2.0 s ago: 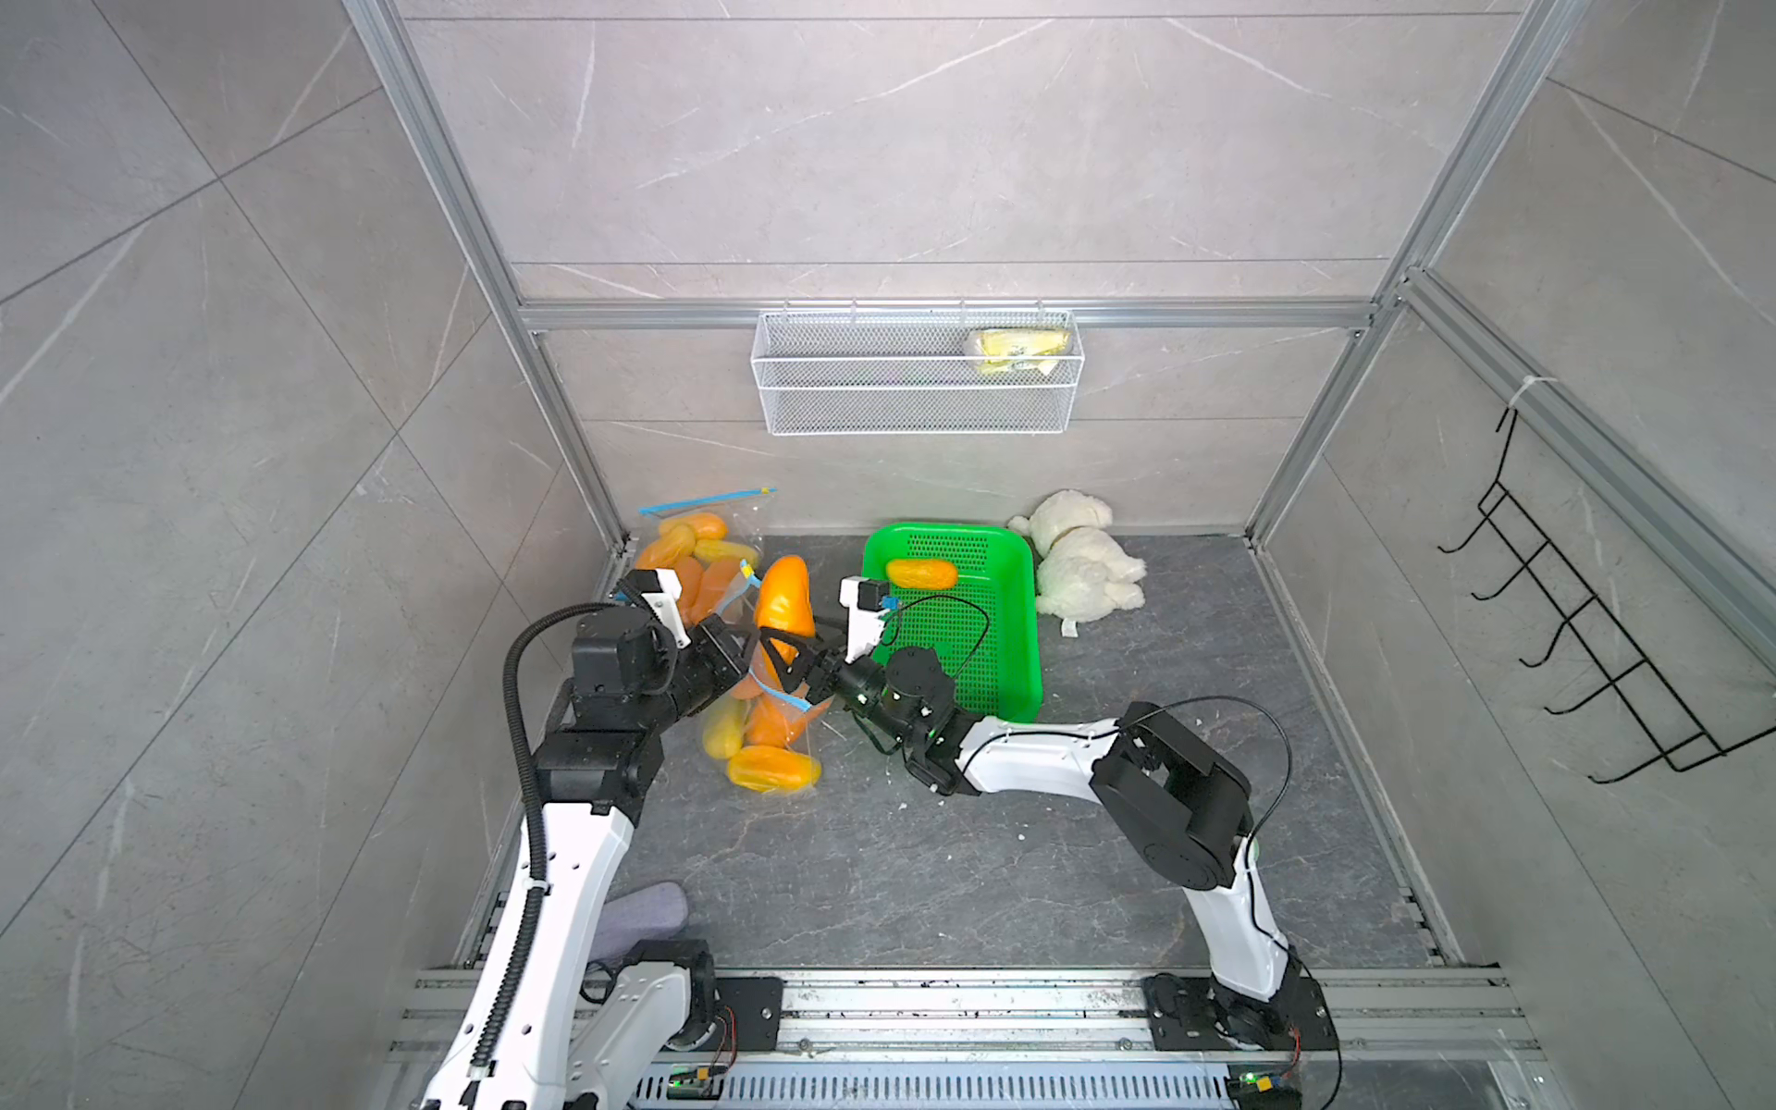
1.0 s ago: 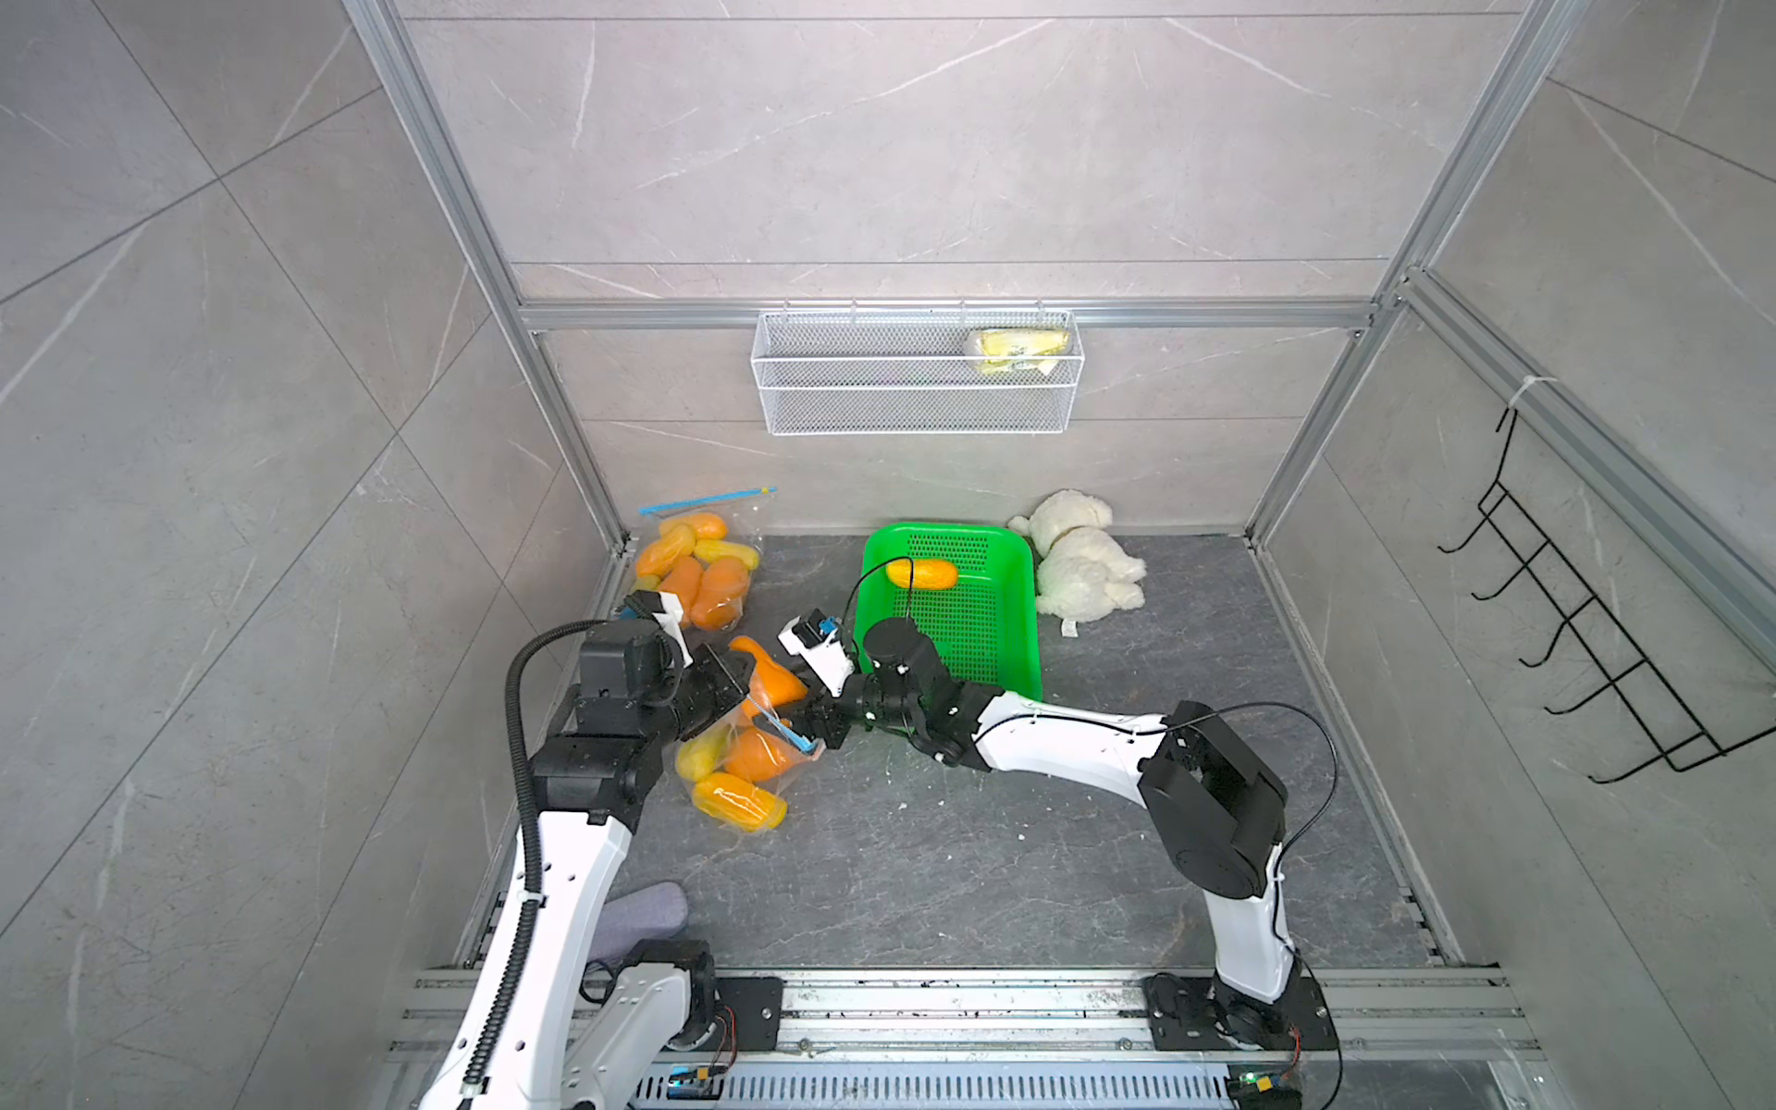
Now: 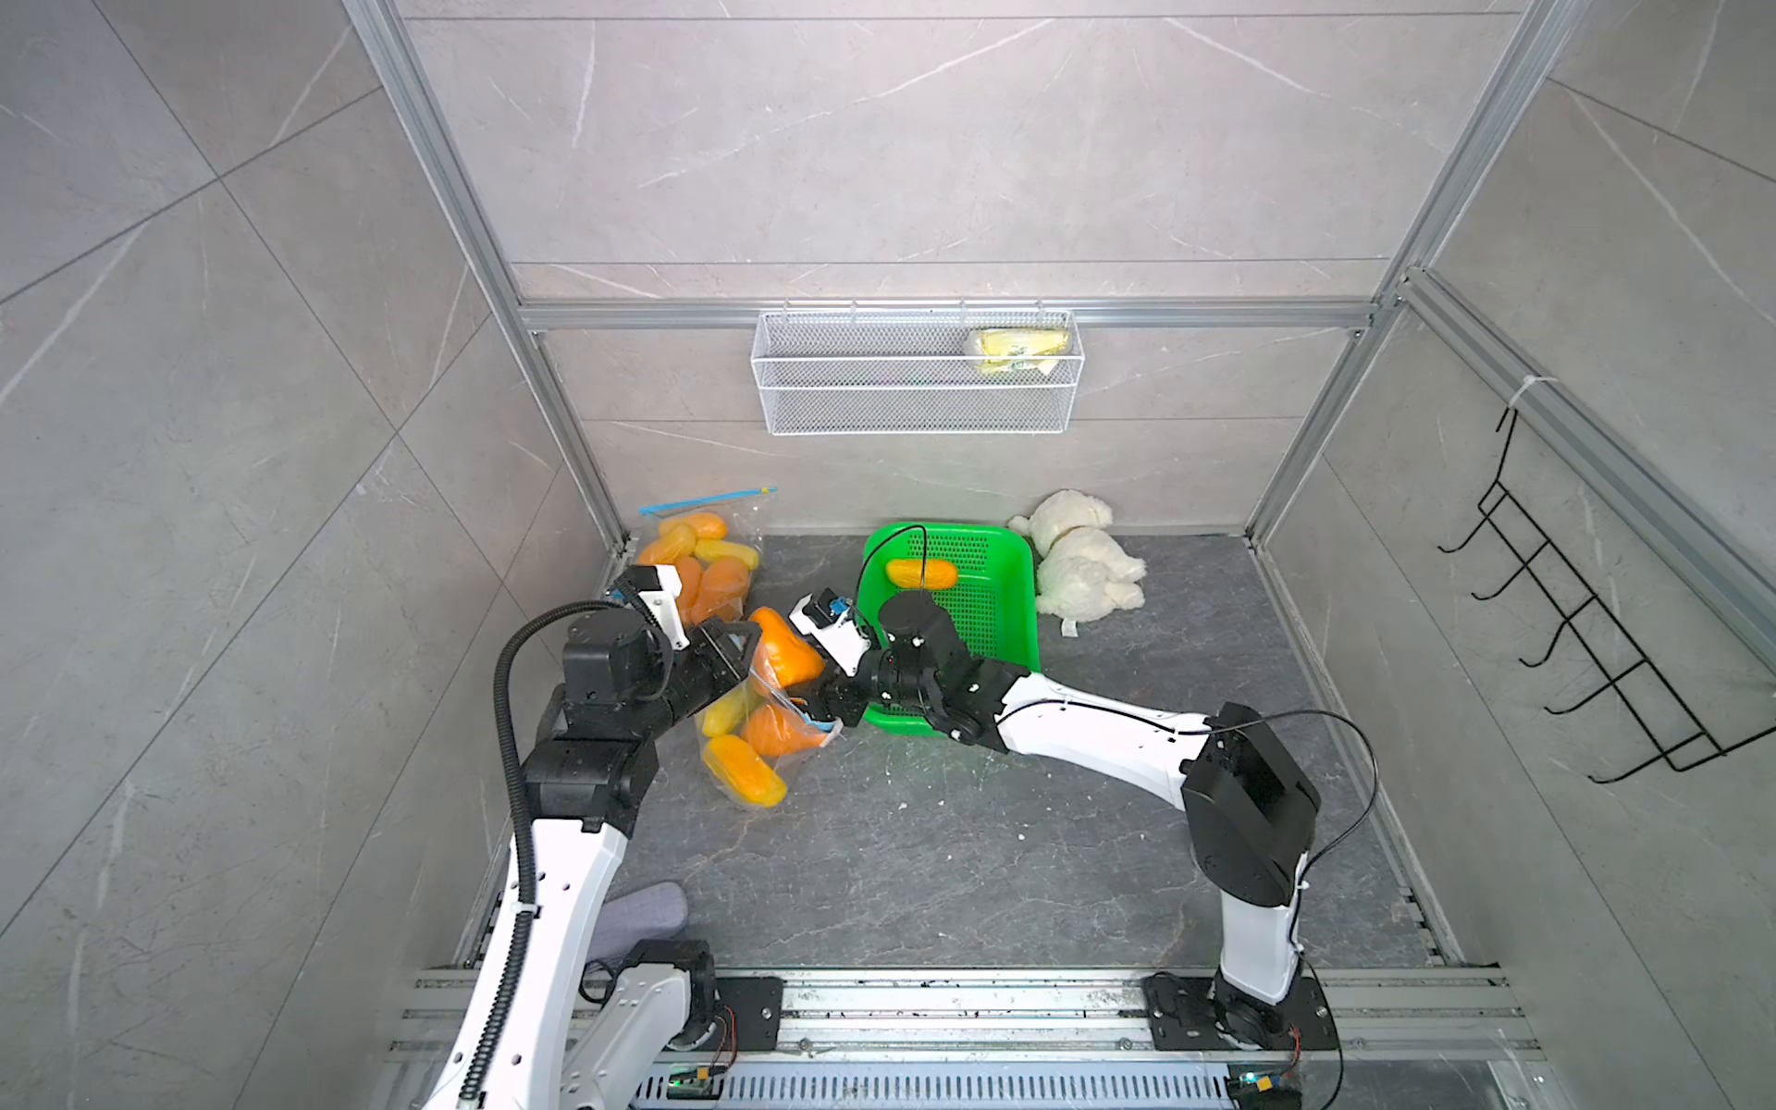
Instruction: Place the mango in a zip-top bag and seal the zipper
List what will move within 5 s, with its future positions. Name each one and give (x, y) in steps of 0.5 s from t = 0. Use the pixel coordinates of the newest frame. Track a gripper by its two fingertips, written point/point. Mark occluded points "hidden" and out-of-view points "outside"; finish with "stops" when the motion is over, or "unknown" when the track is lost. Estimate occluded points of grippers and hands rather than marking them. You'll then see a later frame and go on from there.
large orange mango: (788, 658) (786, 644) (790, 657) (797, 664) (793, 647) (782, 666) (787, 696) (790, 718) stops
clear zip-top bag with blue zipper and fruit: (763, 721) (741, 721) (738, 726) (751, 720) (744, 698) (749, 699) (775, 699) (796, 698) stops
robot's left gripper: (762, 625)/(762, 625) (766, 608)/(766, 608) (769, 613)/(769, 613) (772, 617)/(772, 617) (775, 603)/(776, 602) (779, 605)/(779, 604) (781, 610)/(781, 610) (780, 605)/(780, 605) (817, 618)/(817, 618) (808, 625)/(808, 625) (804, 626)/(804, 626)
robot's right gripper: (776, 694)/(805, 650) (764, 680)/(791, 654) (752, 686)/(791, 656) (773, 704)/(801, 671) (763, 662)/(799, 631) (761, 706)/(788, 666) (751, 713)/(785, 658) (797, 675)/(846, 629) (823, 629)/(877, 602) (892, 544)/(950, 527) (904, 610)/(949, 580)

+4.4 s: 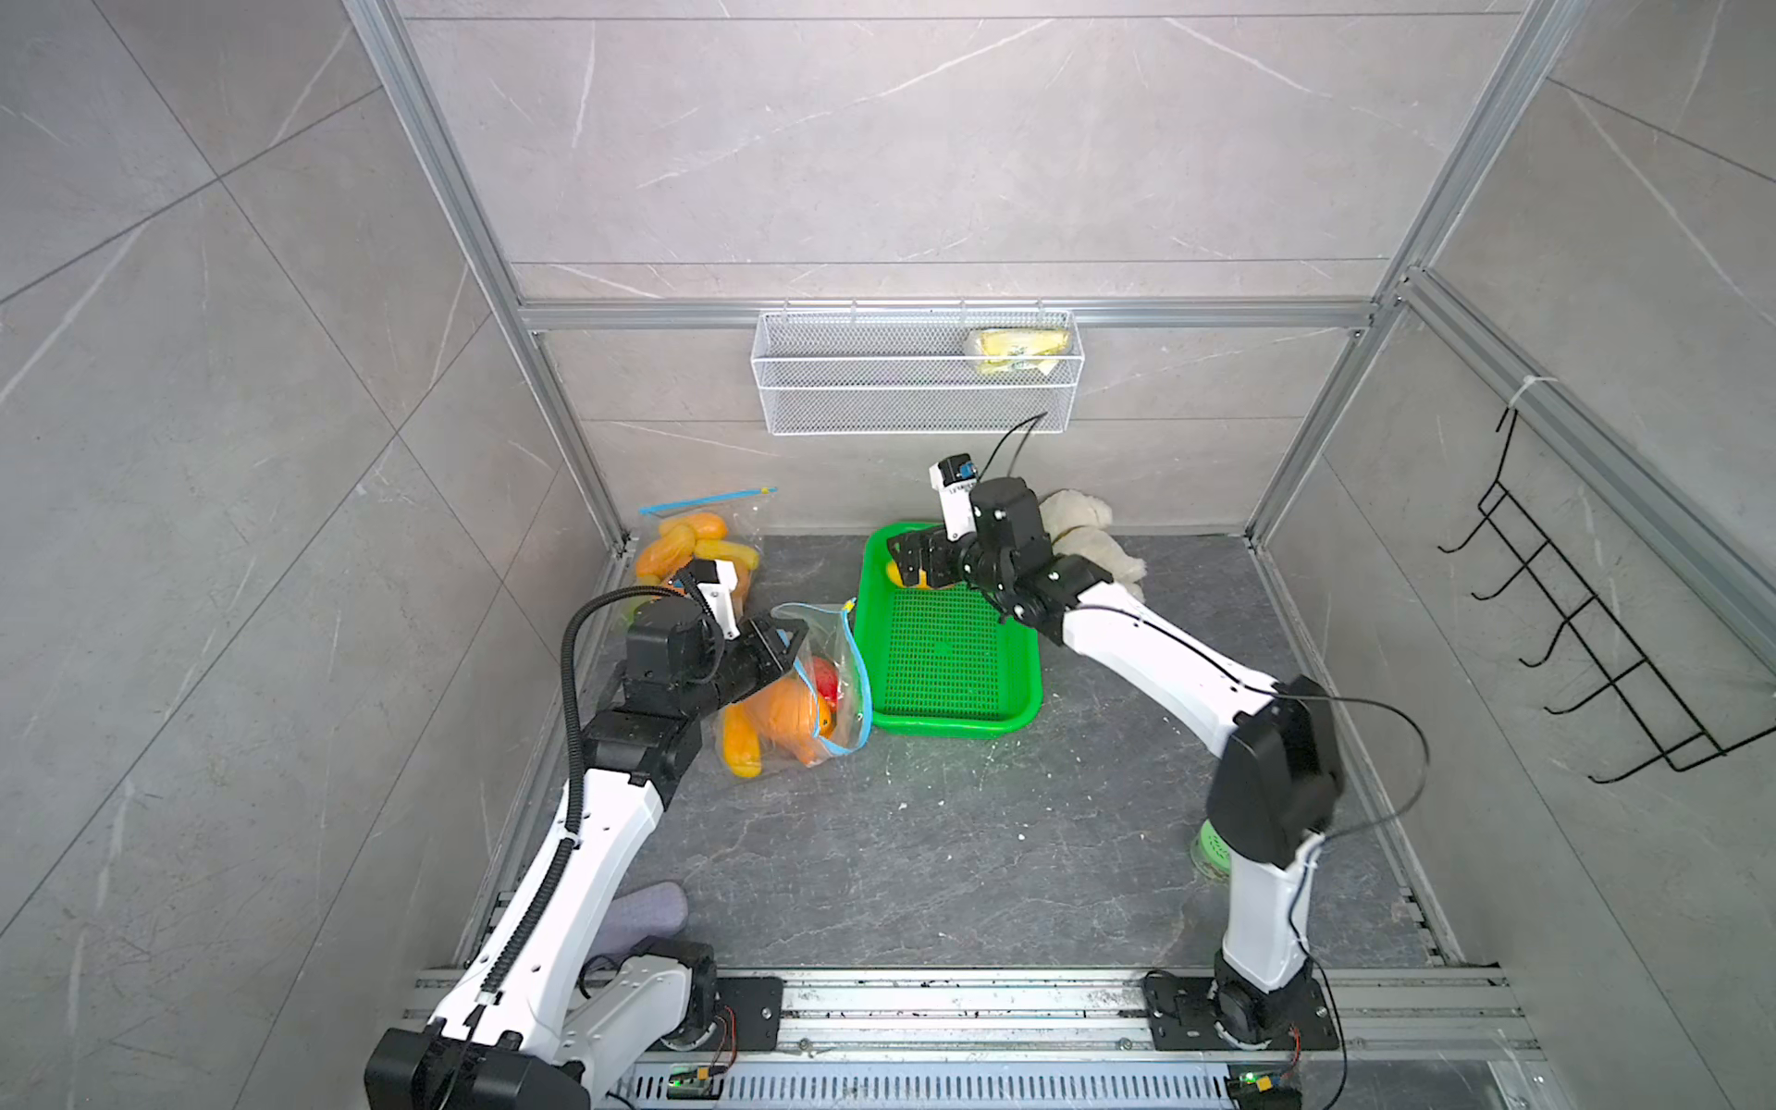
green plastic basket: (949, 624) (953, 626) (957, 628) (961, 632) (965, 644) (969, 656) (972, 661) (974, 655) (976, 650) (976, 643) (974, 635)
robot's right gripper: (888, 545)/(947, 529) (893, 597)/(939, 568) (919, 618)/(966, 594) (958, 728)/(1009, 703) (939, 668)/(996, 668) (905, 616)/(954, 641) (905, 608)/(926, 619) (920, 600)/(958, 622) (922, 581)/(952, 609) (936, 577)/(949, 590) (945, 586)/(957, 596)

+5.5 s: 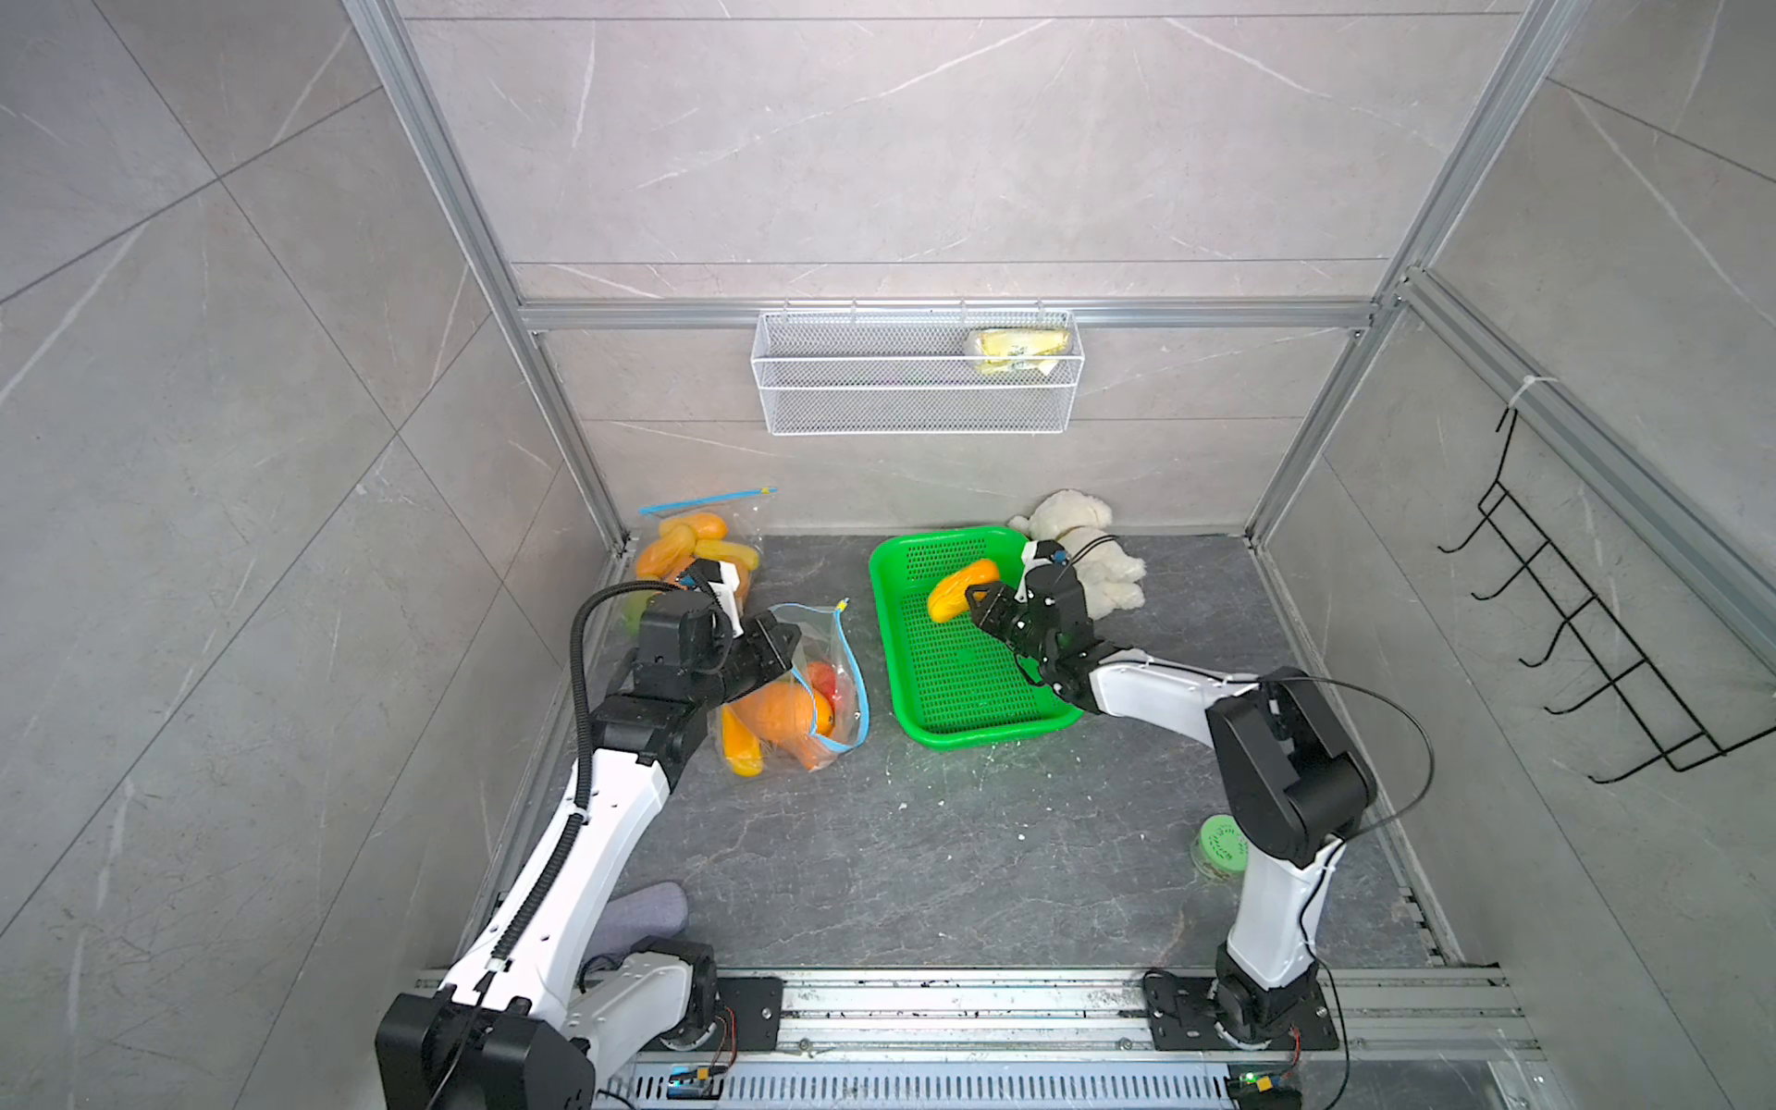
large orange mango: (783, 716) (785, 713) (774, 694) (786, 689) (771, 693) (785, 699) (795, 704) (817, 716) (858, 730) stops
small yellow-orange mango: (963, 588) (877, 594) (827, 658) (839, 665) (826, 661) (831, 647) (838, 648) (866, 670) (911, 686) stops
clear zip-top bag with blue zipper and fruit: (794, 688) (796, 685) (796, 672) (811, 669) (789, 674) (798, 676) (811, 683) (842, 696) (889, 705) stops
robot's left gripper: (803, 629)/(803, 628) (810, 618)/(810, 618) (809, 593)/(809, 592) (798, 587)/(798, 586) (793, 586)/(793, 586) (809, 588)/(809, 588) (795, 598)/(830, 570) (725, 574)/(774, 566) (800, 619)/(826, 640) (829, 626)/(841, 642) (860, 630)/(861, 630)
robot's right gripper: (969, 591)/(981, 598) (892, 604)/(903, 603) (832, 649)/(849, 641) (848, 655)/(889, 629) (813, 737)/(861, 712) (829, 652)/(858, 645) (840, 639)/(841, 638) (921, 640)/(922, 639) (956, 655)/(957, 654) (961, 667)/(962, 666) (969, 667)/(970, 666)

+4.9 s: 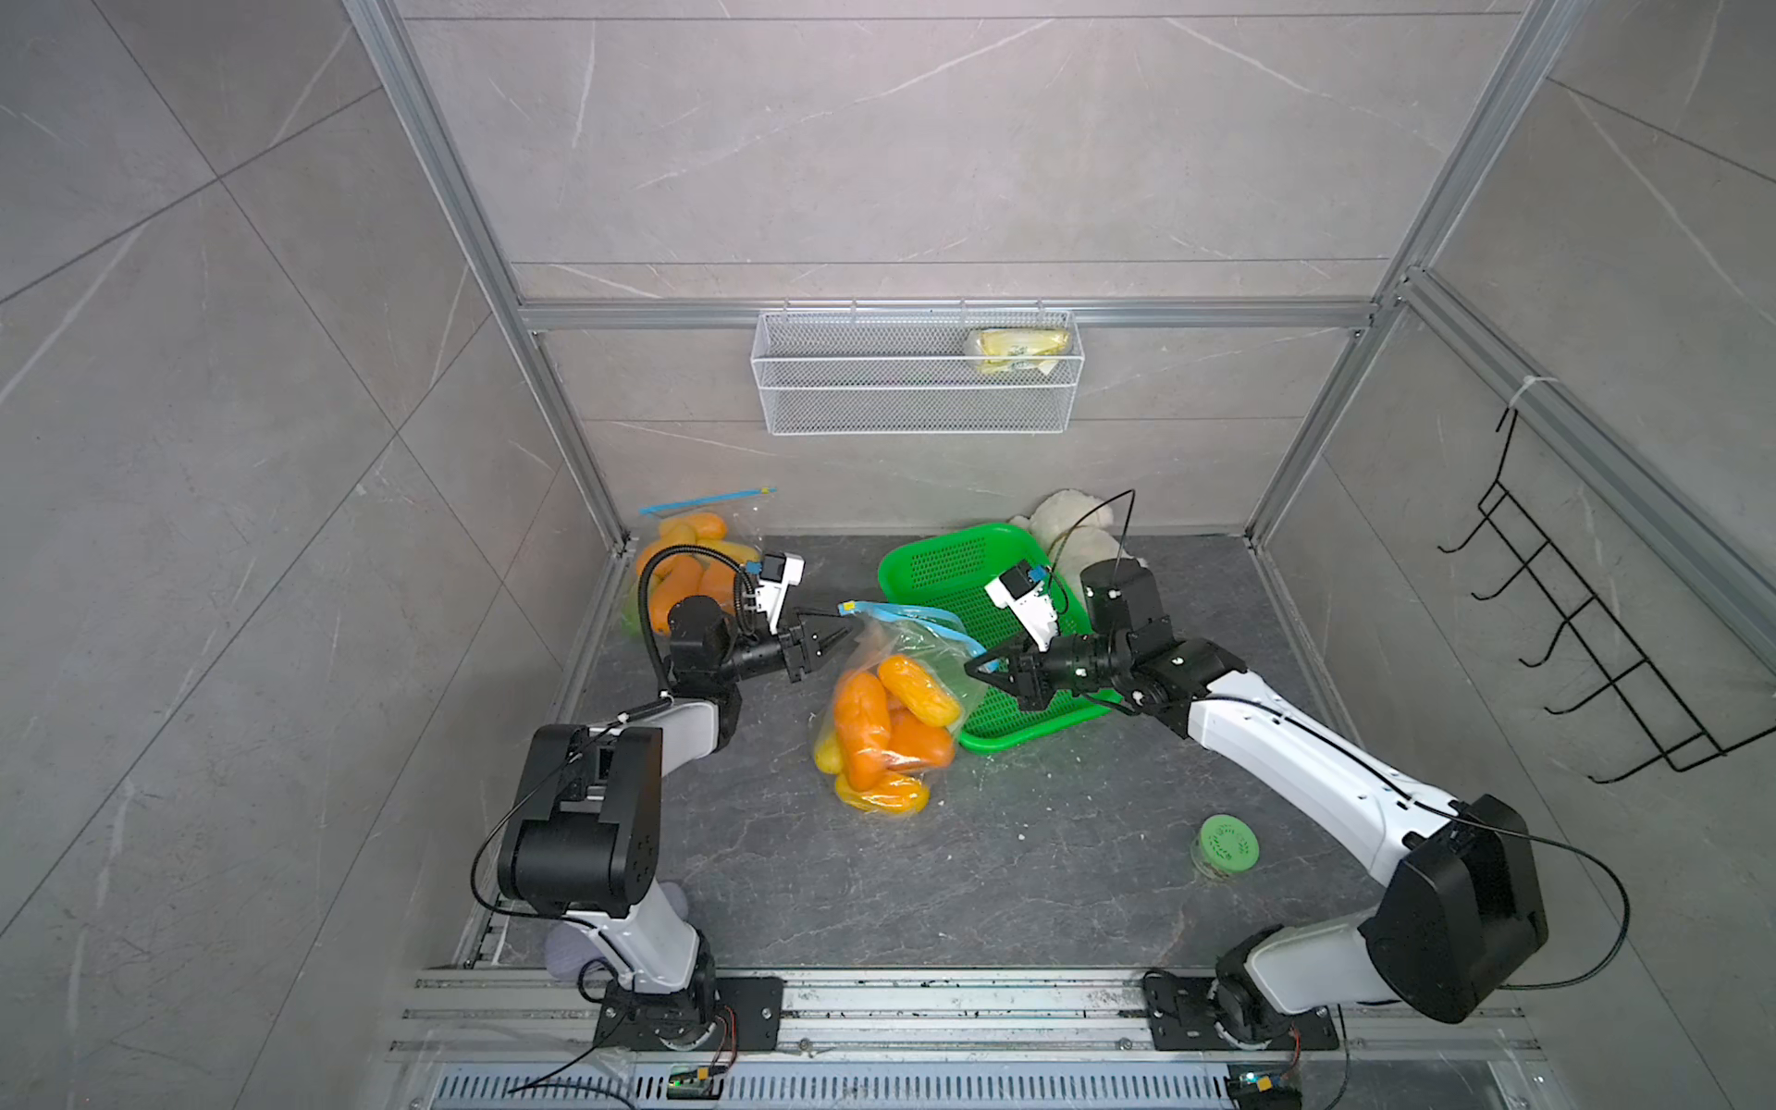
large orange mango: (863, 727) (851, 721) (851, 721) (861, 737) (868, 744) (859, 746) (857, 746) (853, 739) (846, 732) (844, 720) (835, 693)
small yellow-orange mango: (919, 691) (909, 691) (902, 693) (899, 694) (900, 695) (902, 706) (899, 705) (899, 705) (894, 702) (888, 684) (876, 656)
clear zip-top bag with blue zipper and fruit: (894, 708) (878, 688) (873, 688) (865, 706) (865, 715) (871, 713) (871, 713) (871, 704) (867, 692) (859, 674) (844, 645)
robot's left gripper: (860, 629)/(862, 634) (845, 605)/(845, 605) (838, 630)/(838, 631) (839, 644)/(839, 644) (842, 647)/(842, 647) (843, 649)/(843, 649) (840, 647)/(840, 647) (833, 631)/(833, 631) (799, 605)/(799, 605) (784, 593)/(784, 593) (758, 557)/(758, 557)
robot's right gripper: (966, 668)/(967, 667) (979, 658)/(980, 657) (988, 632)/(1000, 609) (844, 636)/(847, 603) (823, 635)/(819, 609) (826, 641)/(825, 634) (834, 641)/(833, 635) (870, 633)/(870, 628) (952, 623)/(953, 619) (978, 611)/(980, 608) (957, 568)/(973, 559)

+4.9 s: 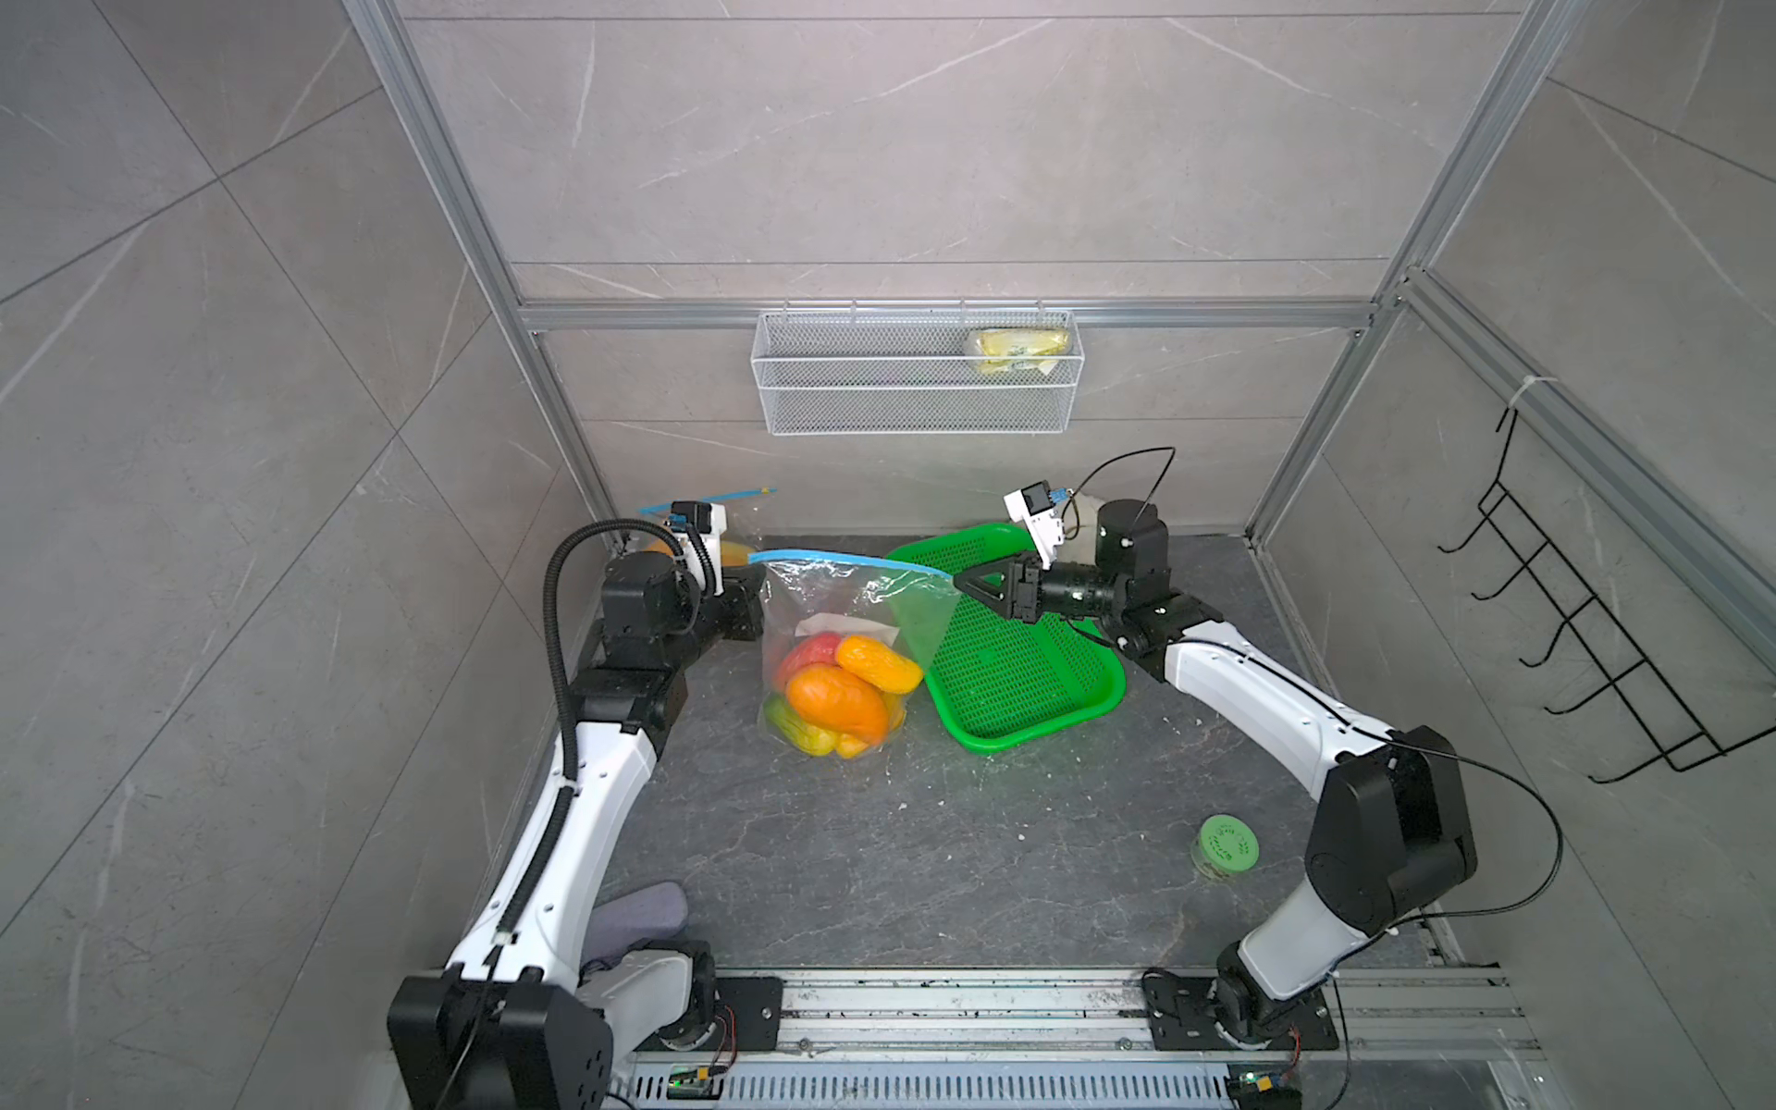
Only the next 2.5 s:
large orange mango: (838, 702) (827, 669) (811, 632) stops
small yellow-orange mango: (880, 663) (866, 636) (853, 607) stops
clear zip-top bag with blue zipper and fruit: (846, 652) (838, 627) (825, 614) stops
robot's left gripper: (767, 567)/(767, 567) (709, 534)/(766, 522) (644, 659)/(709, 633) (667, 710)/(732, 695) (682, 699)/(746, 693) (683, 697)/(747, 692)
robot's right gripper: (955, 580)/(964, 574) (1022, 598)/(1074, 580) (1104, 701)/(1177, 695) (1128, 700)/(1199, 701) (1142, 684)/(1211, 688) (1125, 683)/(1191, 685)

